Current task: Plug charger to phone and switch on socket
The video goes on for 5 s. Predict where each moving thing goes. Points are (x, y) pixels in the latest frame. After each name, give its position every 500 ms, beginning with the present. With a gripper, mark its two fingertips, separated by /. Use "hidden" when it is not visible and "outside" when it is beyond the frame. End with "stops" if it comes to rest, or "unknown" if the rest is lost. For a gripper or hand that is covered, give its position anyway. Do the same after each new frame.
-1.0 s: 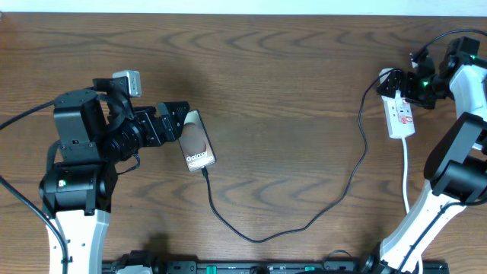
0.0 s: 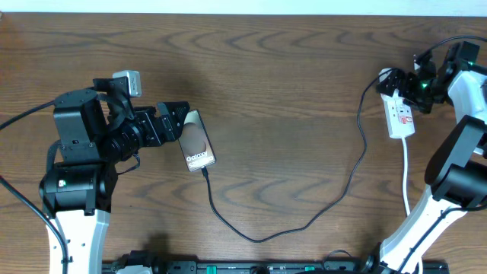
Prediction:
robot's left gripper: (157, 108)/(188, 105) (157, 108)/(188, 105) (157, 108)/(188, 105) (157, 110)/(188, 107) (132, 119)/(171, 122) (118, 141)/(159, 146) (131, 153)/(167, 153) (130, 155)/(168, 156) stops
robot's right gripper: (377, 89)/(402, 103) (394, 116)/(424, 135) (424, 98)/(461, 124) (425, 97)/(462, 123) (425, 97)/(462, 123) (425, 97)/(462, 123) (425, 97)/(462, 123) (425, 97)/(462, 123) (425, 97)/(462, 123) (425, 97)/(462, 123) (422, 52)/(452, 81)

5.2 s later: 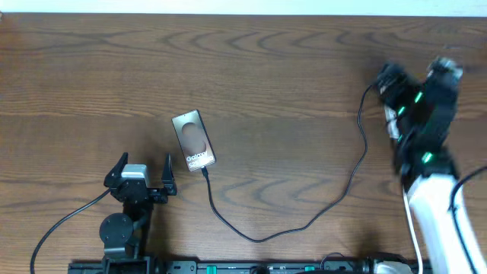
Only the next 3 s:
robot's right gripper: (385, 65)/(416, 87) (361, 144)/(399, 153) (366, 153)/(410, 158) stops

